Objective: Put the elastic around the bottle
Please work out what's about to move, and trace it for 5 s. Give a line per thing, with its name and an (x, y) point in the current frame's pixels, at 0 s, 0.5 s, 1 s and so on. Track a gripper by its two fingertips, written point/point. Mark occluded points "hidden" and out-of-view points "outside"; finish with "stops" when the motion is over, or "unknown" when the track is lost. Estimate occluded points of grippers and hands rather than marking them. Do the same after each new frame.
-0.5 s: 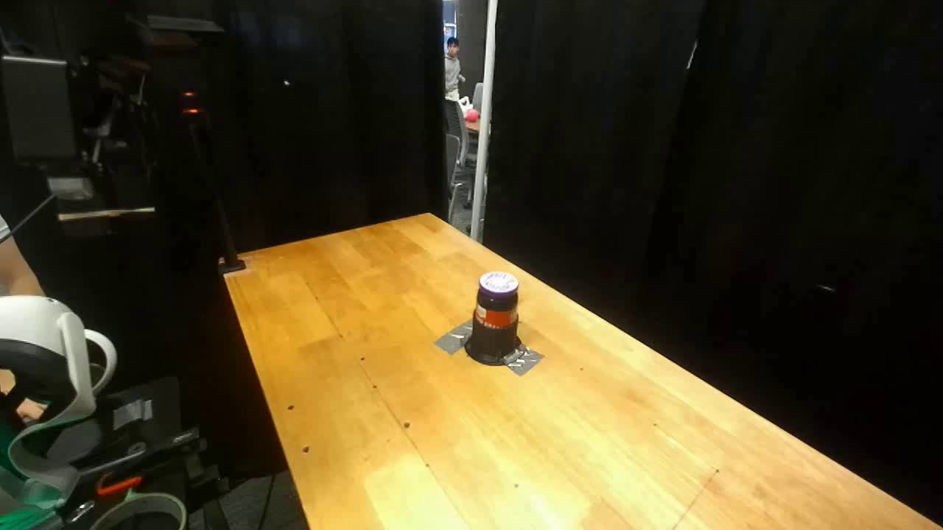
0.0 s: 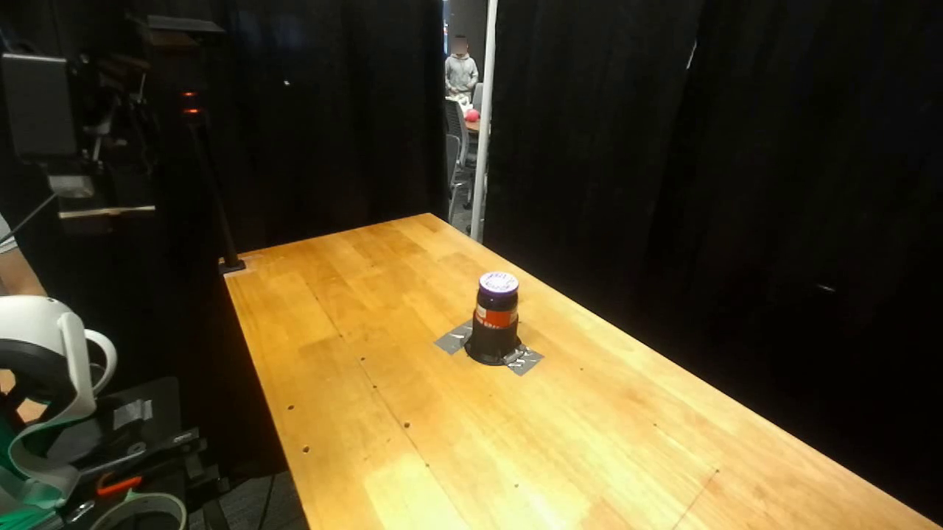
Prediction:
thin elastic band: hidden hidden hidden (429, 207) (477, 241) (496, 269) (510, 284) (513, 288) (520, 293) (509, 293) (493, 299)
gripper: (98, 229)/(142, 215) (179, 204)/(193, 195) (345, 192)/(325, 181) (448, 216)/(419, 204) (497, 251)/(465, 235) (512, 282)/(481, 261) (525, 299)/(494, 276) (527, 305)/(498, 280) (538, 311)/(509, 285) (522, 309)/(492, 281) (505, 318)/(476, 287)

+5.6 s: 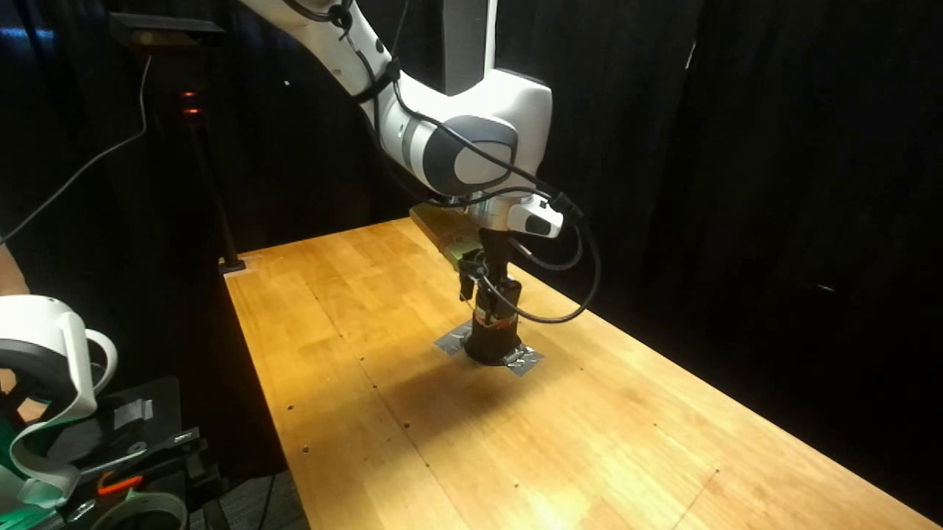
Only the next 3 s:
gripper: (489, 329)/(465, 300) (473, 321)/(466, 311) (489, 322)/(488, 319) (476, 320)/(475, 317) (478, 307)/(477, 304) (483, 288)/(482, 285) (488, 285)/(484, 276)

